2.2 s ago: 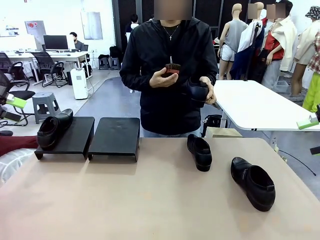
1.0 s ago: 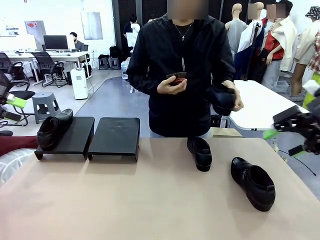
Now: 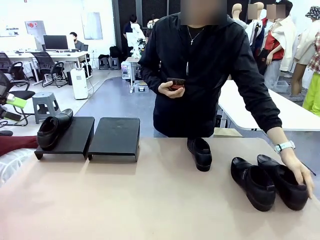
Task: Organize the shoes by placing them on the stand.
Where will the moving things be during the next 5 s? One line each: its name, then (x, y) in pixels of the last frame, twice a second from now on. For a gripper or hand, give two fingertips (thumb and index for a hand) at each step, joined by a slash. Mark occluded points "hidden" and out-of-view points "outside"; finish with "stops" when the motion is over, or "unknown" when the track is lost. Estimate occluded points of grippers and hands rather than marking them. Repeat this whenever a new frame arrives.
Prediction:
black leather shoe: (200, 152) (200, 152) (200, 152) (200, 152) (200, 152) (200, 152) (200, 152) (200, 152) (200, 152) (201, 152) (206, 149)
red-brown shoe brush: (175, 84) (174, 84) (163, 106) hidden hidden hidden hidden hidden hidden hidden hidden
hand on the left: (173, 83)/(182, 89) (171, 83)/(181, 88) (161, 106)/(170, 112) outside outside outside outside outside outside (153, 140)/(150, 145) (155, 139)/(152, 145)
hand on the right: (301, 184)/(311, 198) (288, 158)/(301, 171) (233, 136)/(240, 143) (201, 135)/(204, 139) (198, 138)/(201, 143) (195, 140)/(199, 146) outside outside outside (212, 139)/(216, 143) (214, 139)/(218, 144)
robot's right gripper: outside outside (288, 143)/(263, 125) (215, 146)/(191, 140) (215, 146)/(191, 140) (212, 134)/(191, 131) (202, 144)/(182, 140) (200, 151)/(182, 148) (197, 148)/(185, 146) (194, 147)/(192, 146) (197, 142)/(196, 142)

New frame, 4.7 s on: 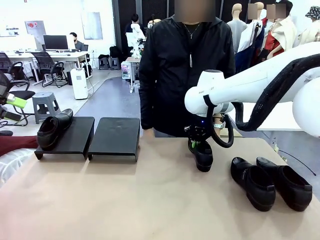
black leather shoe: (201, 152) (209, 146) (219, 167) (195, 172) (154, 184) (132, 191) (124, 193) stops
robot's right gripper: (195, 146)/(194, 146) (201, 138)/(200, 137) (211, 155)/(210, 155) (206, 159)/(205, 159) (141, 176)/(140, 177) (120, 183)/(118, 183) (116, 186)/(114, 186) (123, 179)/(110, 177) (171, 153)/(145, 145) (268, 140)/(248, 120) (309, 148)/(289, 125)

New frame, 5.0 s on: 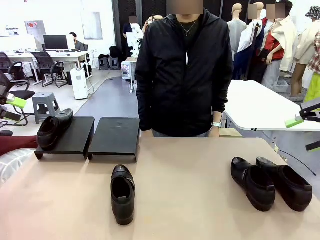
robot's left gripper: (24, 105)/(20, 117) (24, 105)/(20, 117) (24, 105)/(20, 117) (26, 106)/(22, 118) (93, 160)/(71, 164) (104, 169)/(81, 172) (110, 172)/(85, 179) (122, 191)/(97, 201) (122, 192)/(98, 200) (118, 195)/(103, 199) (113, 194)/(111, 195)

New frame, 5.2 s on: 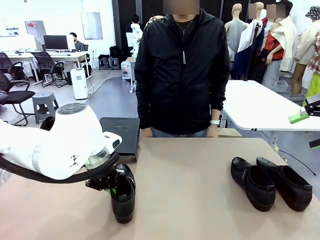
black leather shoe: (123, 193) (128, 176) (128, 169) (118, 163) (92, 133) (75, 117) (75, 115) (76, 117) (77, 122) (76, 126) (75, 130)
robot's left gripper: (114, 192)/(113, 192) (119, 177)/(118, 176) (116, 168)/(115, 168) (114, 170)/(113, 170) (73, 126)/(72, 127) (64, 118)/(63, 118) (67, 116)/(67, 116) (67, 119)/(66, 119) (69, 123)/(67, 123) (74, 118)/(62, 119) (75, 107)/(56, 109)

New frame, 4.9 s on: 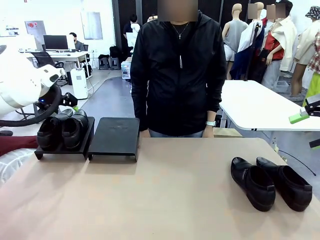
robot's left gripper: (76, 109)/(58, 111) (69, 117)/(51, 121) (60, 159)/(48, 167) (63, 156)/(51, 164) stops
robot's right gripper: (311, 146)/(292, 121) (311, 146)/(292, 121) (311, 146)/(292, 121) (311, 146)/(292, 121) (311, 146)/(292, 121) (307, 145)/(281, 127) (301, 147)/(269, 142) (303, 161)/(271, 160) (289, 184)/(262, 182) (281, 179)/(257, 177) (277, 180)/(257, 179)

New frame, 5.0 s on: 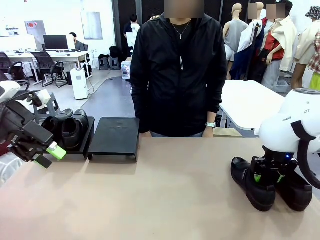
black leather shoe: (254, 184) (254, 184) (253, 183) (257, 174) (265, 160) (219, 166) (176, 176) (137, 190) (138, 194) stops
robot's right gripper: (277, 180)/(257, 179) (270, 182)/(262, 182) (266, 182)/(265, 182) (272, 172)/(271, 171) (283, 158)/(282, 158) (259, 161)/(258, 161) (182, 166)/(181, 166) (148, 186)/(147, 186) (148, 191)/(145, 190) (156, 181)/(141, 175) (241, 167)/(216, 159)

